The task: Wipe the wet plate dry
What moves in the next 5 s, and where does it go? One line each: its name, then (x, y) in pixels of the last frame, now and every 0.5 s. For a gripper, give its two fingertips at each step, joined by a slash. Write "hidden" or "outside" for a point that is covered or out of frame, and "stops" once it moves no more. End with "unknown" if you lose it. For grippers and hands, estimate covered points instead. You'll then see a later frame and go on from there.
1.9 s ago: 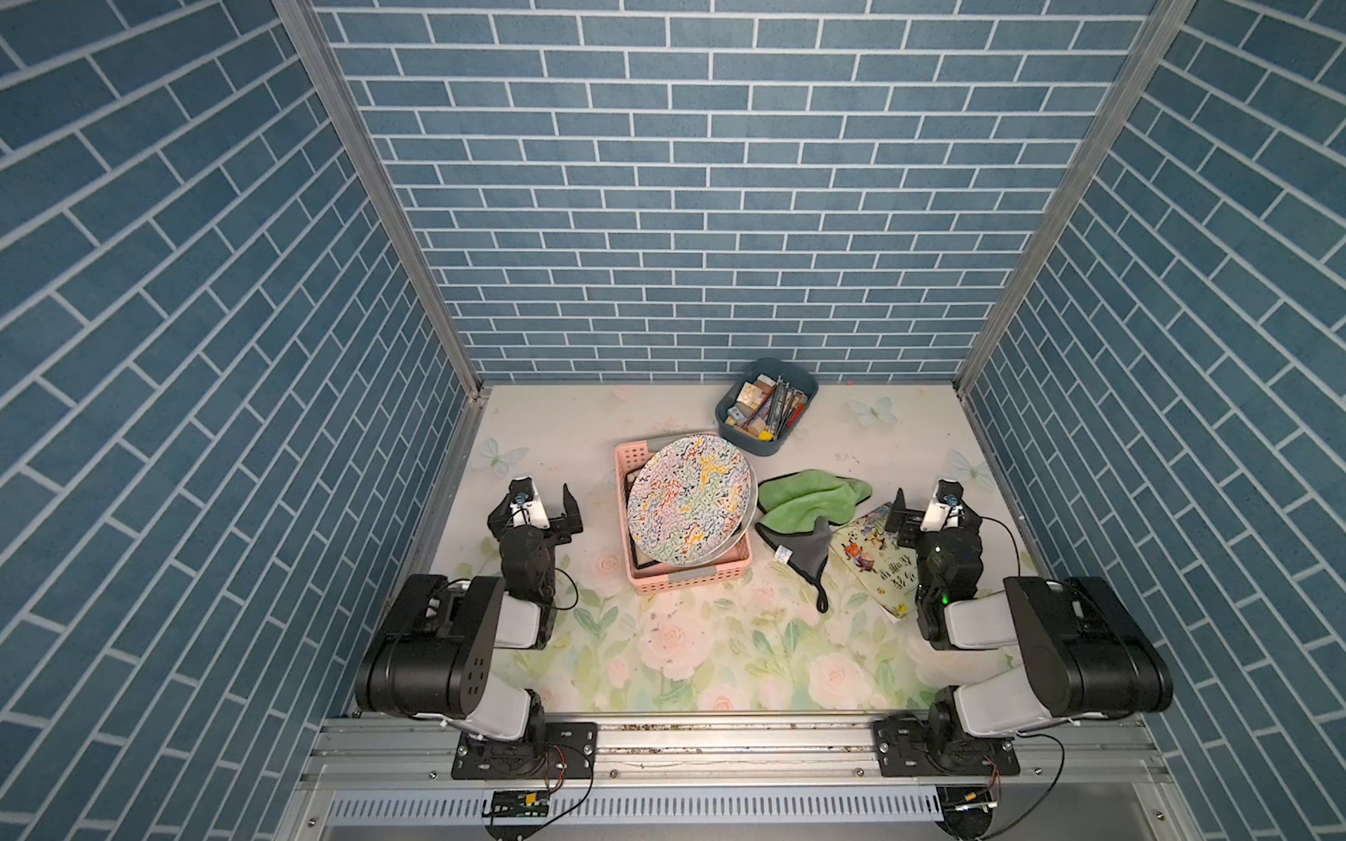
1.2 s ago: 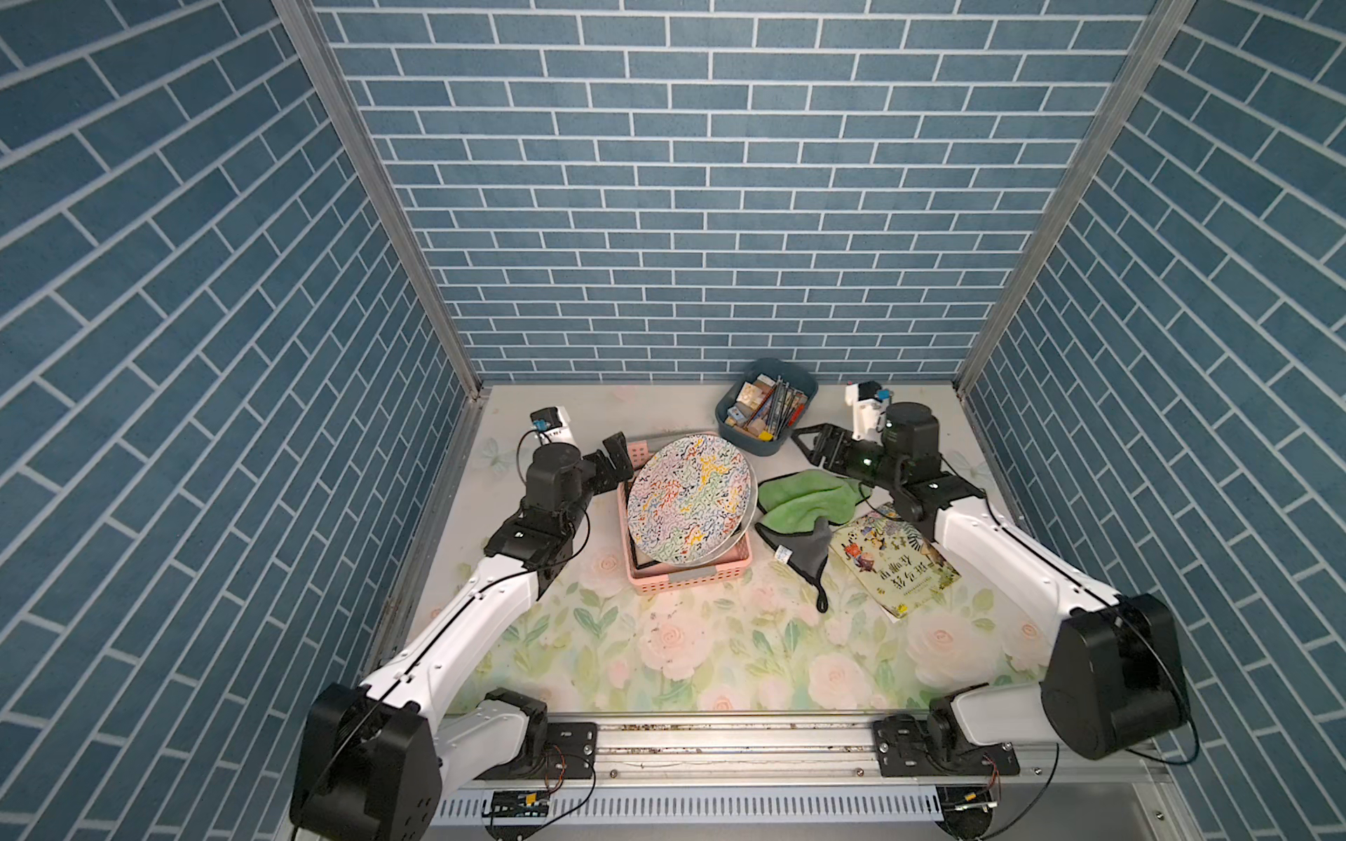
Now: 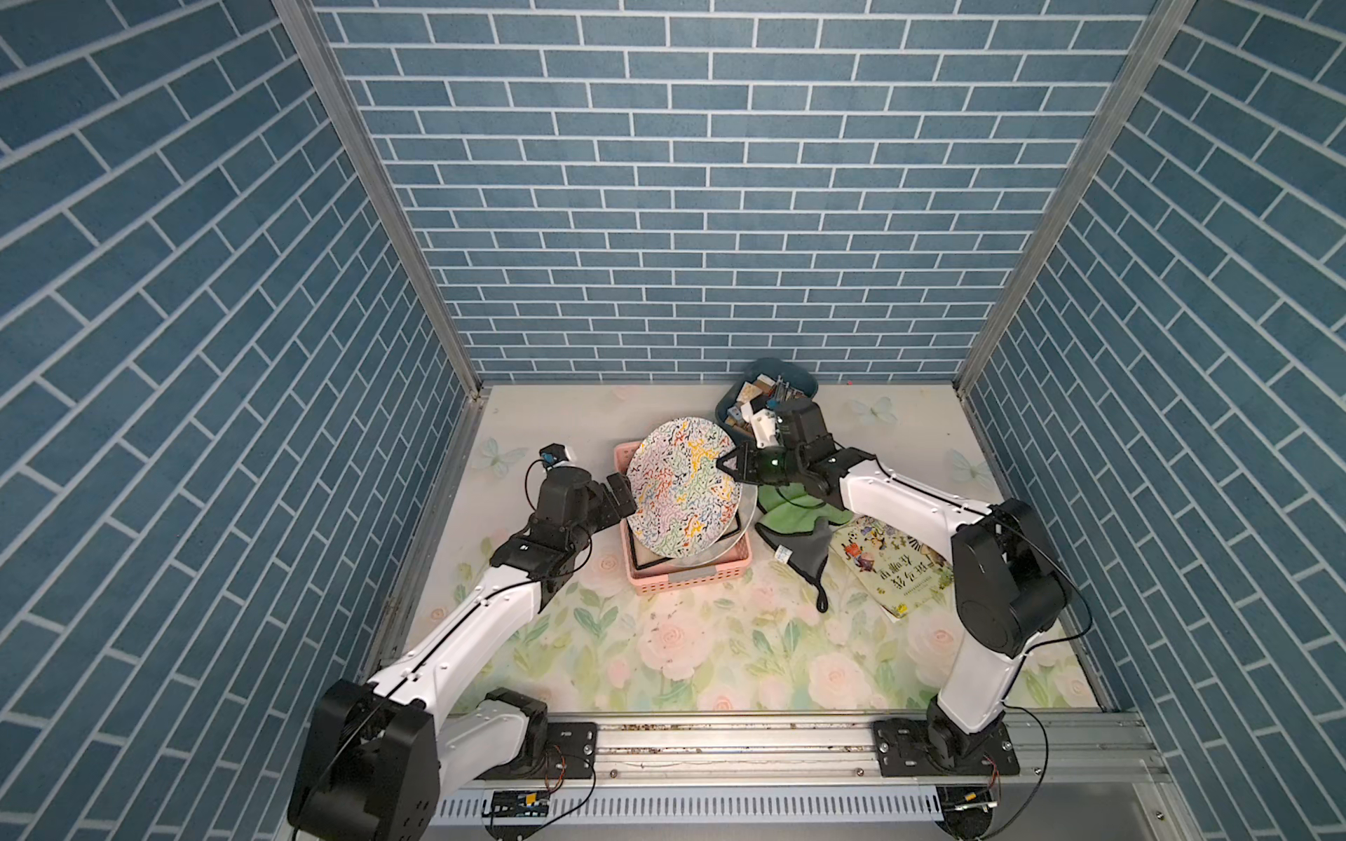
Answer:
round plate with colorful squiggles: (683, 488) (787, 449) (902, 429) (997, 444) (965, 433) (833, 412) (798, 410) (786, 405) (752, 410) (755, 404) (768, 393)
green and gray cloth: (808, 519) (808, 519) (808, 519) (808, 519) (831, 507) (787, 414) (801, 442) (792, 448) (748, 406) (752, 410) (770, 429)
robot's left gripper: (582, 501)/(628, 481) (649, 486)/(702, 471) (767, 480)/(824, 487) (804, 492)/(852, 509) (833, 478)/(837, 480) (777, 392)/(784, 392) (813, 449)/(818, 450) (823, 452)/(828, 453) (737, 379)/(742, 378) (736, 357)/(741, 357) (799, 396)/(804, 397)
robot's right gripper: (716, 464)/(718, 464) (856, 393)/(859, 394) (936, 435)/(939, 437) (1026, 459)/(1029, 462) (999, 449)/(1002, 451) (882, 426)/(883, 427) (843, 421)/(845, 422) (839, 413)/(840, 414) (795, 412)/(796, 412) (771, 424)/(773, 424) (788, 417)/(789, 417)

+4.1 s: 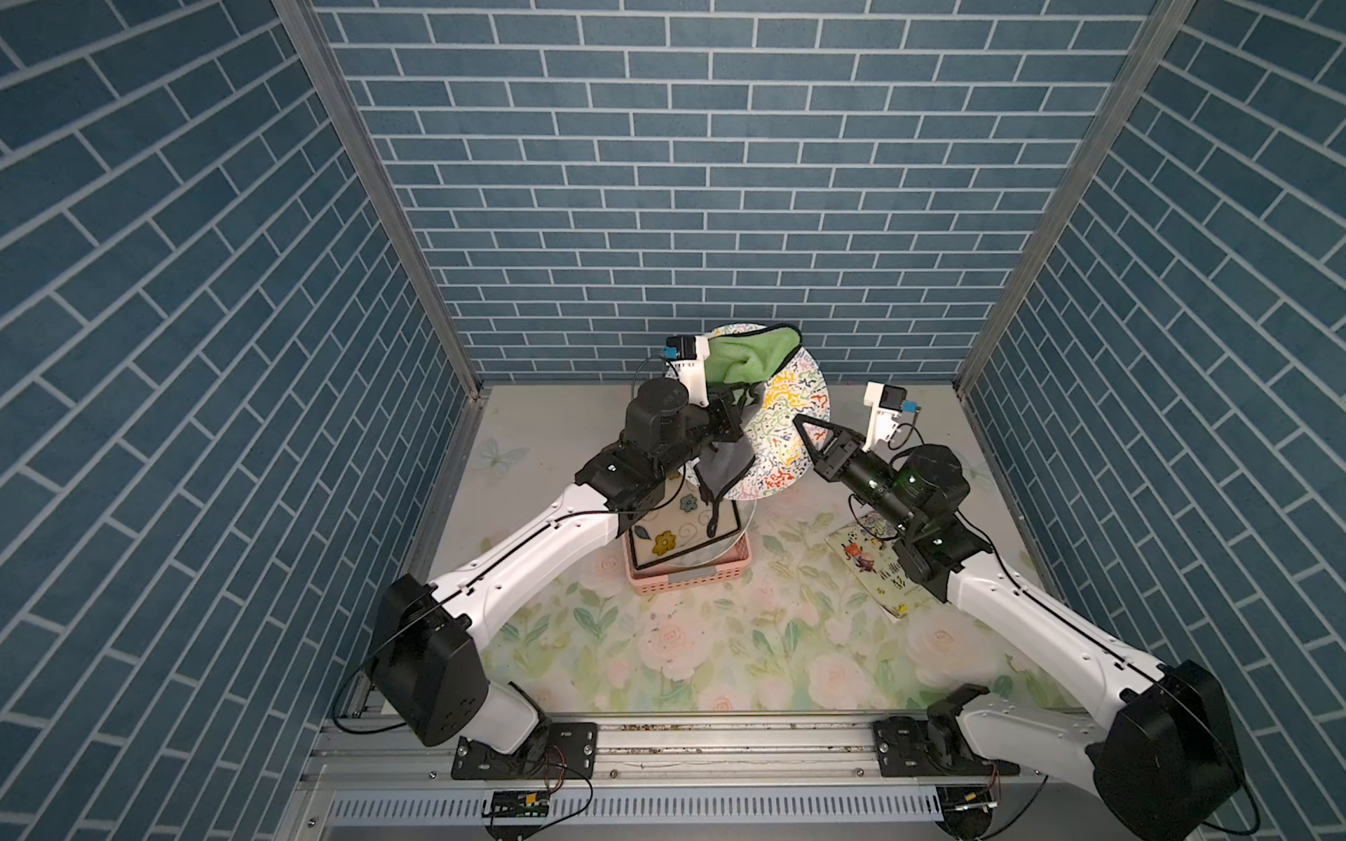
round plate with colorful squiggles: (744, 412) (757, 402) (770, 391) (774, 387) (746, 400) (755, 387) (795, 324) (839, 296) (782, 326) (828, 296) (786, 309)
green and gray cloth: (738, 395) (756, 414) (774, 432) (771, 443) (688, 403) (692, 416) (715, 389) (713, 383) (717, 387) (749, 345) hidden
robot's left gripper: (741, 385)/(745, 384) (752, 361)/(757, 361) (805, 410)/(810, 411) (787, 451)/(792, 452) (706, 387)/(711, 387) (696, 411)/(701, 411) (718, 388)/(721, 388) (723, 343)/(722, 344) (758, 318)/(754, 319) (780, 298)/(775, 299) (799, 301)/(792, 302)
robot's right gripper: (795, 416)/(796, 417) (769, 425)/(770, 425) (789, 421)/(790, 421) (824, 397)/(825, 398) (786, 412)/(787, 412) (802, 397)/(803, 397) (850, 342)/(851, 343) (898, 336)/(896, 336) (848, 345)/(844, 344) (889, 318)/(885, 316) (863, 307)/(859, 305)

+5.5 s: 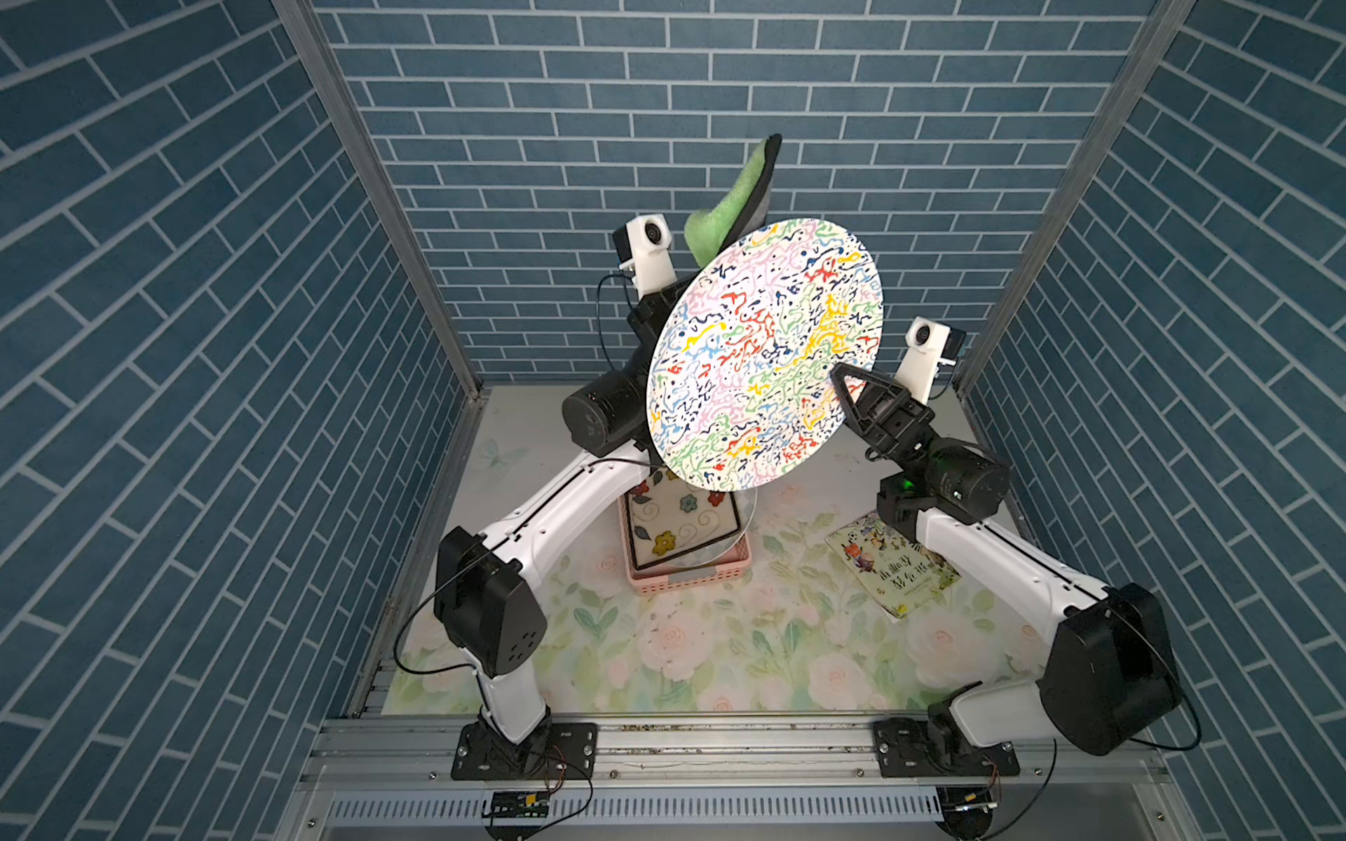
round plate with colorful squiggles: (763, 355) (810, 306) (786, 317) (752, 355) (740, 380) (722, 384) (735, 376) (726, 398) (797, 335) (764, 343) (727, 340)
green and gray cloth: (728, 257) (681, 327) (678, 360) (693, 377) (708, 394) (744, 395) (738, 418) (721, 370) (667, 373) (662, 358) (702, 341)
robot's left gripper: (746, 261)/(739, 262) (723, 361)/(719, 361) (703, 333)/(707, 333) (675, 334)/(680, 333) (706, 387)/(710, 387) (744, 363)/(748, 363) (765, 426)/(769, 426) (696, 341)/(701, 340) (663, 362)/(666, 361) (672, 318)/(669, 318) (728, 320)/(722, 320)
robot's right gripper: (835, 363)/(831, 361) (902, 302)/(900, 300) (836, 338)/(836, 338) (751, 404)/(752, 404) (789, 392)/(791, 392) (759, 402)/(760, 402) (792, 382)/(793, 383) (770, 410)/(771, 410) (867, 351)/(867, 352) (840, 361)/(838, 361) (793, 334)/(790, 332)

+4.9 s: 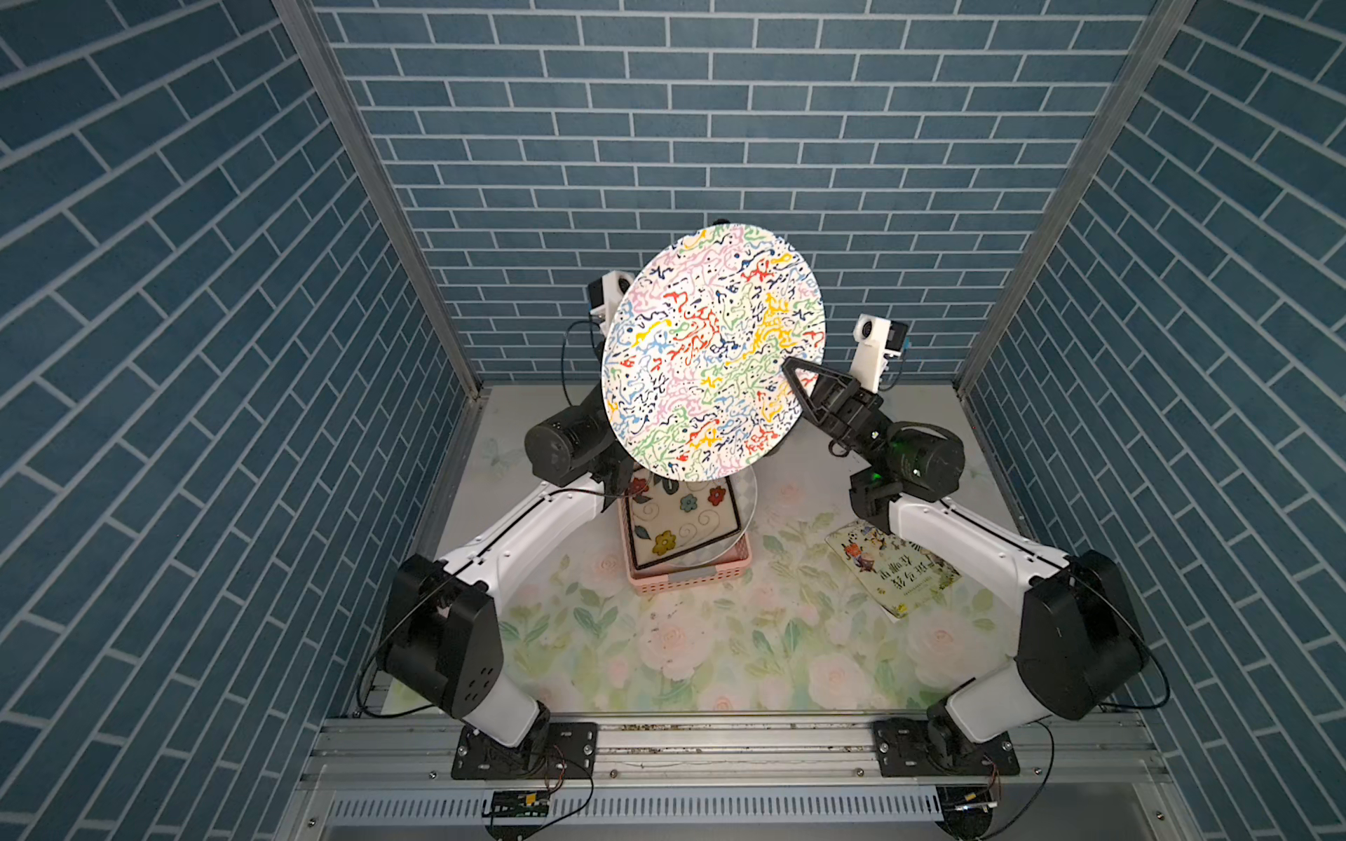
round plate with colorful squiggles: (713, 353) (784, 288) (739, 296) (822, 372) (839, 450) (810, 499) (802, 511) stops
green and gray cloth: (698, 336) (715, 360) (711, 377) (621, 378) (600, 397) (617, 420) (606, 447) (608, 468) (613, 473) (630, 466) (646, 457)
square plate with flowers: (681, 505) (681, 505) (681, 505) (681, 505) (681, 505) (681, 505) (681, 505) (681, 505) (681, 505) (684, 495) (692, 460)
robot's left gripper: (703, 311)/(698, 311) (722, 301)/(716, 300) (719, 321)/(713, 321) (608, 345)/(611, 345) (623, 397)/(628, 397) (634, 406)/(639, 405) (610, 421)/(615, 420) (605, 439)/(610, 438) (609, 441)/(615, 440) (621, 440)/(626, 440) (655, 440)/(660, 440)
robot's right gripper: (787, 360)/(784, 359) (845, 313)/(842, 312) (803, 324)/(800, 322) (895, 385)/(895, 387) (882, 470)/(883, 472) (831, 508)/(834, 511) (853, 474)/(885, 505) (729, 439)/(747, 442) (706, 477)/(731, 477) (706, 489)/(709, 489) (728, 429)/(731, 430)

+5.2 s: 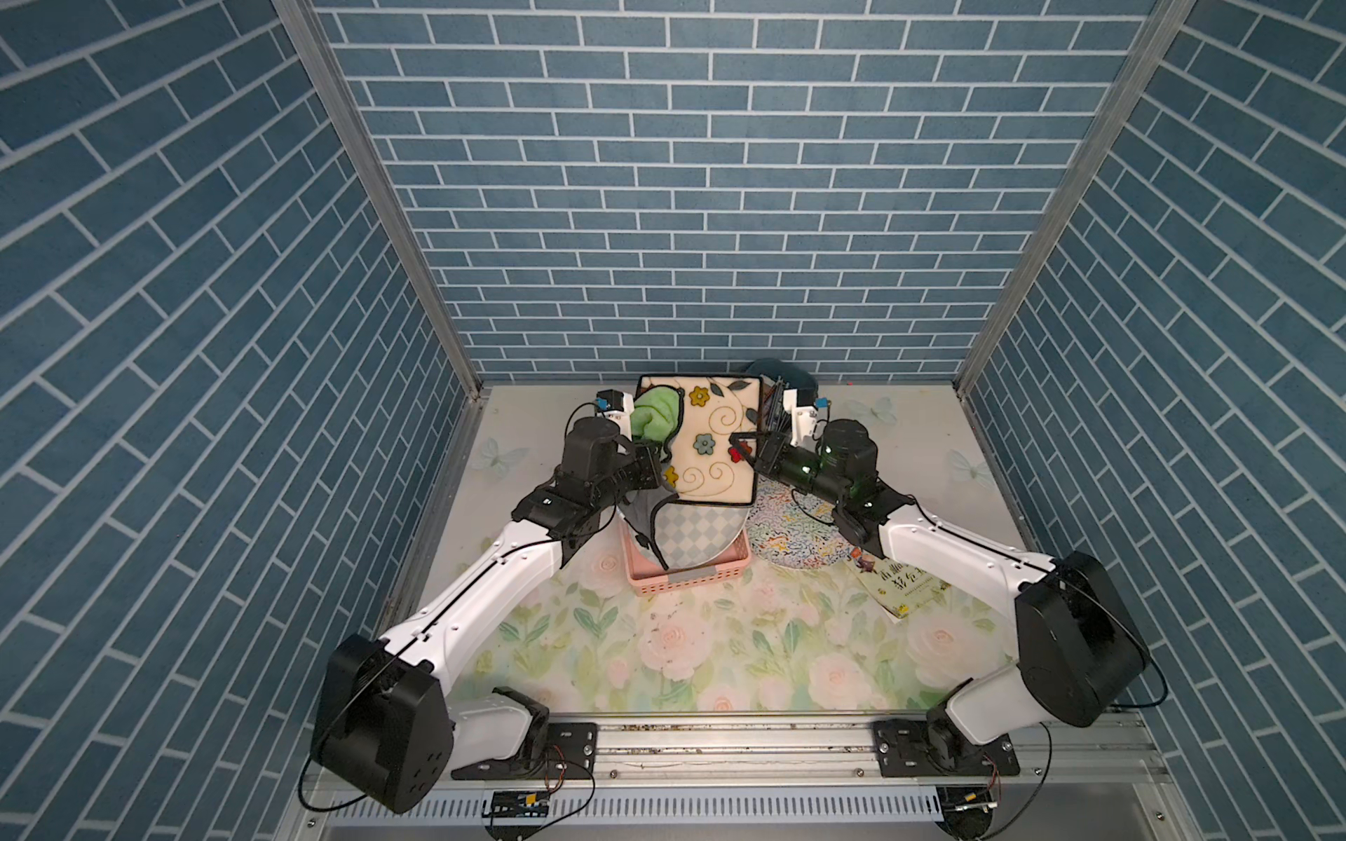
green and gray cloth: (652, 454) (702, 433) (666, 424) (716, 445) (695, 439) (703, 432) (716, 415) (692, 394) (652, 368) (681, 355) (687, 329)
square plate with flowers: (696, 439) (677, 450) (669, 451) (715, 414) (724, 417) (712, 422) (698, 430) (721, 407) (763, 363) (732, 357) (706, 380)
robot's left gripper: (656, 446)/(660, 445) (712, 427)/(716, 427) (698, 407)/(702, 407) (752, 461)/(756, 462) (726, 443)/(730, 443) (651, 404)/(656, 403) (696, 395)/(700, 395) (628, 365)/(631, 364) (664, 336)/(662, 337) (689, 333)/(683, 335) (700, 293)/(696, 293)
robot's right gripper: (729, 436)/(732, 437) (714, 441)/(716, 443) (693, 458)/(694, 459) (749, 413)/(751, 415) (758, 416)/(760, 418) (732, 432)/(734, 433) (738, 427)/(740, 428) (802, 386)/(802, 387) (811, 368)/(807, 366) (776, 340)/(771, 336) (777, 345)/(772, 342)

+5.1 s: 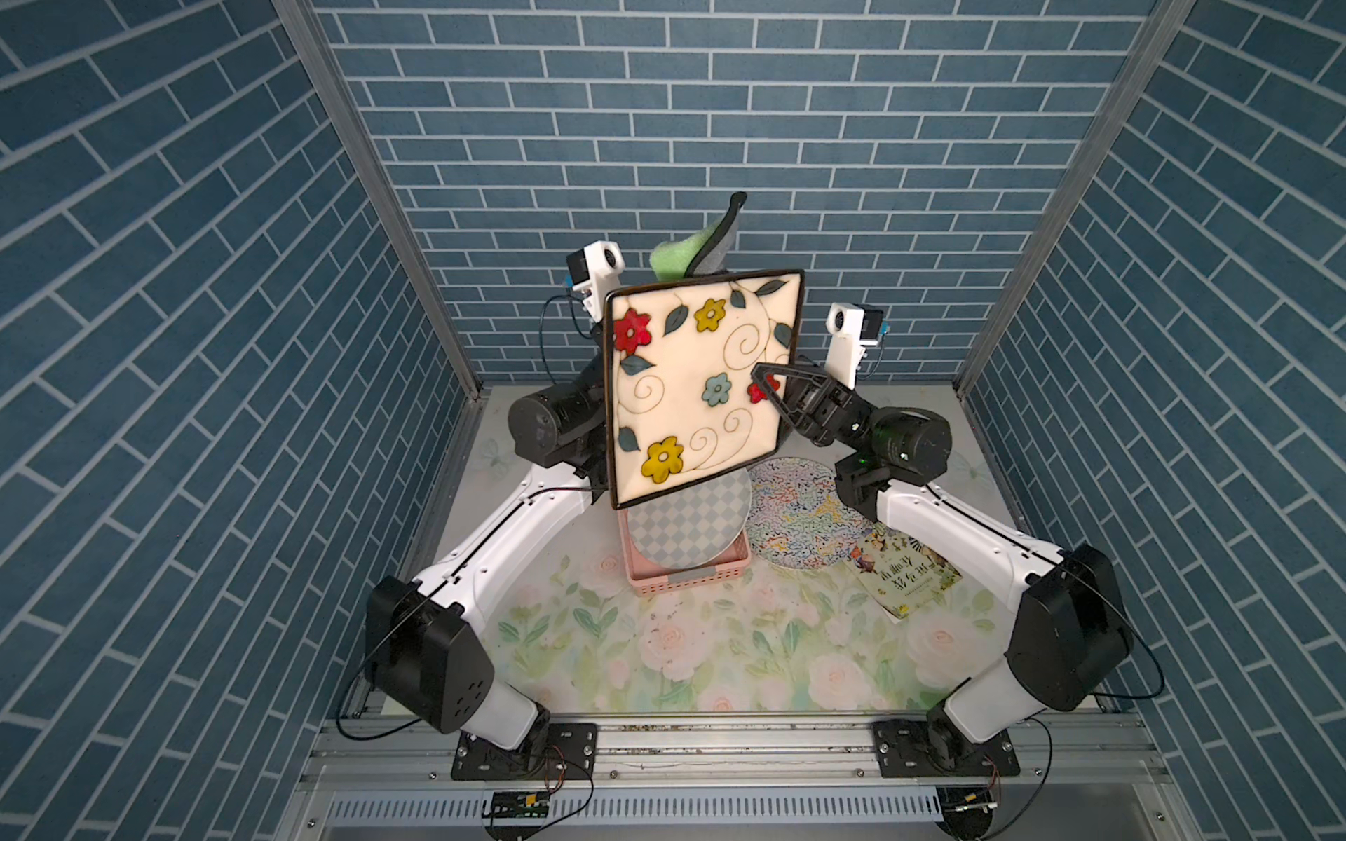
green and gray cloth: (688, 324) (708, 377) (688, 353) (652, 374) (686, 373) (713, 377) (718, 402) (728, 418) (713, 379) (689, 373) (663, 374)
square plate with flowers: (700, 385) (740, 323) (714, 341) (779, 304) (721, 364) (681, 409) (711, 391) (739, 373) (705, 404) (722, 387) (751, 360)
robot's left gripper: (708, 283)/(703, 283) (709, 306)/(705, 305) (716, 319)/(712, 318) (661, 337)/(664, 337) (658, 359)/(663, 358) (731, 390)/(736, 391) (736, 399)/(740, 399) (760, 421)/(765, 422) (721, 358)/(725, 357) (628, 355)/(629, 353) (683, 323)/(679, 321)
robot's right gripper: (758, 364)/(754, 360) (809, 322)/(806, 319) (758, 323)/(754, 319) (821, 328)/(820, 329) (757, 380)/(758, 381) (750, 390)/(751, 391) (754, 392)/(756, 393) (776, 379)/(778, 380) (742, 400)/(744, 401) (845, 368)/(845, 369) (791, 368)/(788, 368)

